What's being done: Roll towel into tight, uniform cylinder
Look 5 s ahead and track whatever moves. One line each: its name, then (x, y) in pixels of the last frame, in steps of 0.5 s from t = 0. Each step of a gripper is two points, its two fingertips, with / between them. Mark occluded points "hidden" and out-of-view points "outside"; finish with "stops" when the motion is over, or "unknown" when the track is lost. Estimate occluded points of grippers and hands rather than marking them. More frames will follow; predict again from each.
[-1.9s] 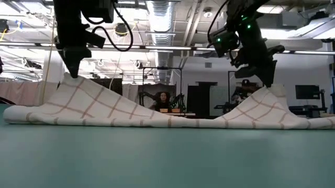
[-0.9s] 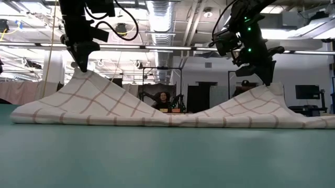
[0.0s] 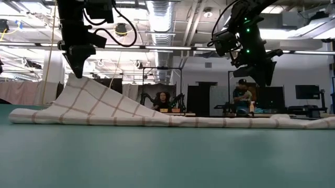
white checked towel: (167, 120) (174, 122) (174, 122) (174, 122) (174, 122) (176, 122) stops
robot's left gripper: (85, 75)/(86, 76) (79, 71)/(80, 70) (76, 60)/(74, 57) (65, 102)/(65, 102) (68, 113)/(68, 113) (63, 129)/(63, 129) stops
robot's right gripper: (265, 88)/(271, 84) (244, 89)/(250, 86) (238, 78)/(235, 77) (312, 100)/(316, 94) (334, 122)/outside outside outside (330, 118)/outside (330, 118)/outside (334, 123)/outside outside

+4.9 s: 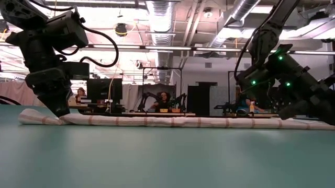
white checked towel: (177, 122) (175, 122) (174, 122) (174, 122) (175, 122) (156, 124) (149, 125) (142, 125) (131, 124) (128, 124) (127, 125)
robot's left gripper: (61, 129)/(61, 129) (61, 128)/(61, 128) (63, 106)/(63, 106) (36, 113)/(36, 113) (25, 129)/(25, 129) outside outside (140, 16)/(140, 16) (145, 37)/(145, 37) (64, 101)/(64, 101) (13, 121)/(13, 121)
robot's right gripper: outside (325, 103)/(330, 101) (191, 71)/(192, 74) (150, 94)/(152, 96) (148, 77)/(149, 79) (180, 95)/(182, 96) (252, 107)/(255, 105) (266, 123)/(267, 122) (219, 120)/(220, 120) (197, 84)/(198, 84) (198, 49)/(198, 50)

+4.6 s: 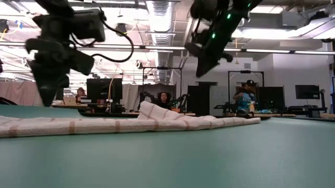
white checked towel: (128, 124) (127, 125) (113, 130) (113, 130) (112, 130) (107, 133) (102, 135) (99, 137) stops
robot's left gripper: (54, 102)/(54, 102) outside (64, 69)/(64, 69) (38, 73)/(38, 73) outside outside (105, 24)/(105, 24) (120, 67)/(120, 61) (126, 81)/(127, 69) (122, 107)/(124, 97) (129, 117)/(132, 109)
robot's right gripper: (196, 76)/(197, 76) (201, 44)/(202, 45) (226, 15)/(226, 17) (169, 27)/(170, 33) (157, 16)/(160, 22) (214, 66)/(219, 69) (199, 87)/(210, 88) (200, 97)/(218, 100) (201, 123)/(225, 131) (200, 127)/(225, 135) (197, 127)/(221, 135)

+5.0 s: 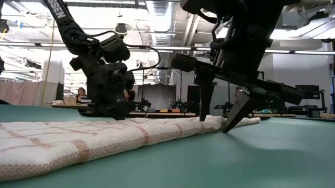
white checked towel: (99, 137) (99, 136) (102, 135) (149, 108) (162, 89) (176, 71) (181, 77) (174, 79) (169, 78) (165, 77) (162, 78)
robot's left gripper: (129, 117)/(132, 109) (128, 126)/(131, 120) (138, 112)/(138, 111) (149, 52)/(149, 52) (160, 20)/(160, 20) (157, 17)/(157, 17) (151, 36)/(151, 36) (149, 31)/(149, 31) (153, 31)/(153, 31) (151, 33)/(151, 33) (149, 41)/(149, 41)
robot's right gripper: (197, 127)/(221, 135) (198, 129)/(215, 134) (199, 124)/(200, 124) (215, 60)/(215, 60) (218, 24)/(218, 24) (213, 15)/(213, 15) (202, 29)/(202, 29) (197, 35)/(197, 35) (191, 39)/(191, 39) (193, 34)/(193, 34) (192, 42)/(192, 42)

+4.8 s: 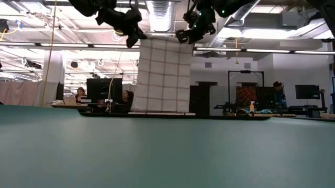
white checked towel: (162, 76) (161, 81) (159, 86) (158, 90) (155, 97) (153, 100) (142, 122) stops
robot's left gripper: (147, 35)/(147, 35) (153, 45)/(153, 45) (145, 57)/(145, 57) (134, 65)/(134, 65) (125, 74)/(125, 74) (112, 75)/(107, 75) (67, 84)/(44, 76) (104, 67)/(94, 65) (101, 92)/(88, 92) (102, 110)/(91, 111) (105, 100)/(97, 99)
robot's right gripper: (192, 41)/(192, 41) (191, 47)/(191, 47) (188, 58)/(188, 58) (188, 63)/(188, 63) (195, 73)/(195, 73) (195, 80)/(197, 80) (213, 83)/(214, 84) (187, 103)/(189, 99) (191, 113)/(189, 107) (202, 122)/(198, 115) (203, 123)/(198, 116)

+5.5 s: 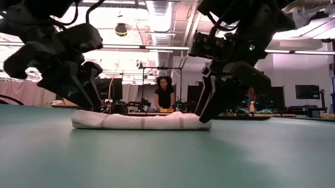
white checked towel: (142, 122) (139, 122) (138, 121) (136, 117) (140, 100) (148, 86) (154, 86) (159, 88) (158, 90) (154, 112) (152, 125)
robot's left gripper: (106, 102)/(97, 103) (100, 116)/(90, 117) (97, 117)/(91, 118) (94, 114)/(93, 114) (102, 72)/(102, 72) (124, 58)/(124, 58) (139, 31)/(139, 31) (144, 38)/(144, 38) (113, 71)/(113, 71) (96, 58)/(80, 49) (130, 18)/(122, 5)
robot's right gripper: (200, 121)/(196, 114) (202, 123)/(197, 116) (202, 126)/(199, 121) (194, 120)/(194, 119) (181, 70)/(181, 70) (181, 51)/(181, 51) (183, 34)/(183, 34) (183, 38)/(183, 38) (197, 55)/(197, 55) (219, 51)/(221, 58) (196, 84)/(207, 86)

